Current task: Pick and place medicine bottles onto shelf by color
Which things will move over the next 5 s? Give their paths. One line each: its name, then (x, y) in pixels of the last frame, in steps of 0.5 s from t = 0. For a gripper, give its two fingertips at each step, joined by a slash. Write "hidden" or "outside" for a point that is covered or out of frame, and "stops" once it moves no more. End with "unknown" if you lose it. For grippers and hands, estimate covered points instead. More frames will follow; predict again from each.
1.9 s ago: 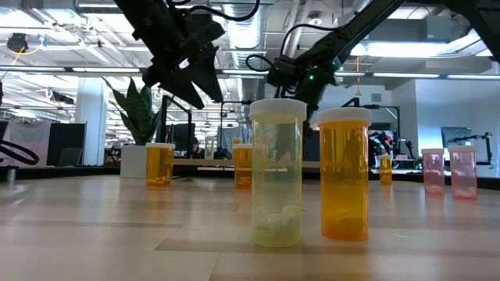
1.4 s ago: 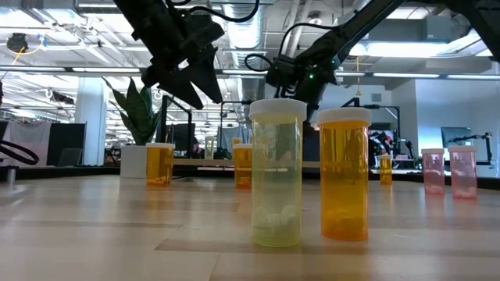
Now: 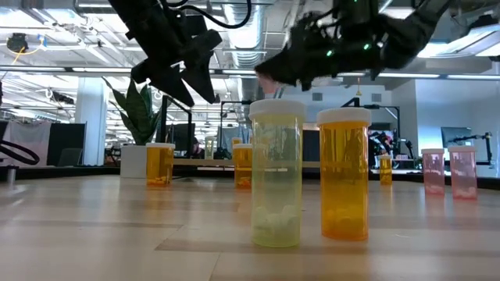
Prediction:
pink medicine bottle: (270, 80) (270, 101) (263, 113) (265, 118) (267, 123) (270, 127) (253, 132) (239, 134) (240, 115) (281, 49) hidden
robot's left gripper: (194, 105)/(212, 102) (190, 104)/(209, 103) (186, 108)/(203, 108) (185, 107)/(202, 108) (185, 107)/(202, 108) (185, 107)/(202, 108) (185, 106)/(202, 107) (182, 107)/(199, 109) (180, 111)/(196, 114) (233, 77)/(248, 69) (283, 1)/outside
robot's right gripper: (257, 67)/(260, 72) (254, 108)/(260, 111) (246, 114)/(253, 118) (245, 113)/(252, 115) (252, 120)/(259, 121) (252, 118)/(259, 119) (241, 126)/(248, 126) (227, 131)/(235, 131) (223, 110)/(231, 110) (276, 47)/(282, 51) outside

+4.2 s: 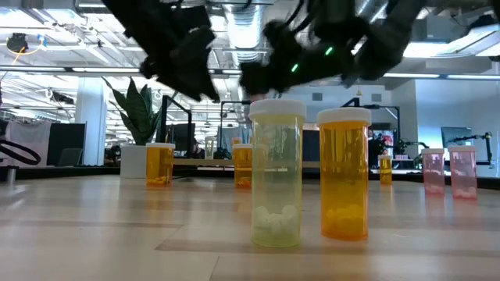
pink medicine bottle: (255, 87) (298, 23) hidden hidden hidden hidden hidden hidden hidden hidden hidden
robot's left gripper: (203, 100)/(217, 99) (251, 52)/(267, 39) outside outside outside outside outside outside stops
robot's right gripper: (243, 81)/(250, 80) (291, 4)/(292, 14) outside outside outside outside outside outside outside outside outside

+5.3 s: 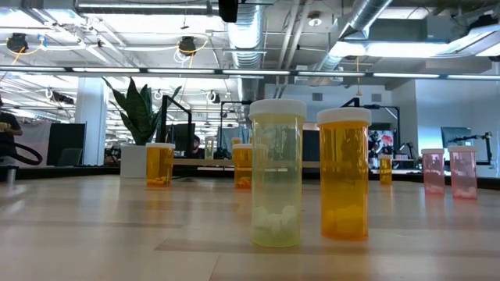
pink medicine bottle: hidden hidden hidden (314, 29) (306, 63) (284, 87) (274, 120) (275, 141) (276, 146) stops
robot's left gripper: outside outside outside (261, 22)/(283, 11) (228, 37)/(248, 26) (220, 46)/(240, 39) (212, 54)/(231, 51) stops
robot's right gripper: outside outside outside outside (295, 48)/(298, 54) (268, 94)/(275, 99) (265, 118)/(274, 120) (267, 128)/(276, 131) (271, 136)/(281, 137) (272, 137)/(282, 138) (268, 138)/(282, 139)

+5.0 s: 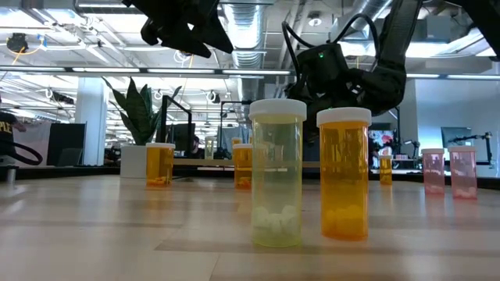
robot's left gripper: (211, 55)/(231, 51) (211, 55)/(231, 51) (212, 56)/(232, 51) (213, 59)/(233, 52) (211, 62)/(231, 55) (210, 62)/(229, 56) stops
robot's right gripper: (268, 138)/(282, 139) (267, 127)/(284, 132) (274, 117)/(289, 128) (272, 115)/(287, 126) (268, 121)/(282, 129) (266, 123)/(280, 129) (265, 118)/(278, 125) (265, 118)/(279, 124) (264, 120)/(278, 125) (264, 121)/(279, 126) (261, 126)/(277, 130)

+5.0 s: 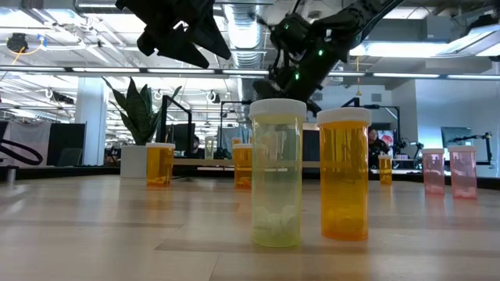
robot's right gripper: (261, 126)/(277, 130) (259, 142)/(274, 145) (260, 135)/(274, 138) (264, 136)/(274, 138) (266, 137)/(274, 138) (275, 139)/(284, 139) stops

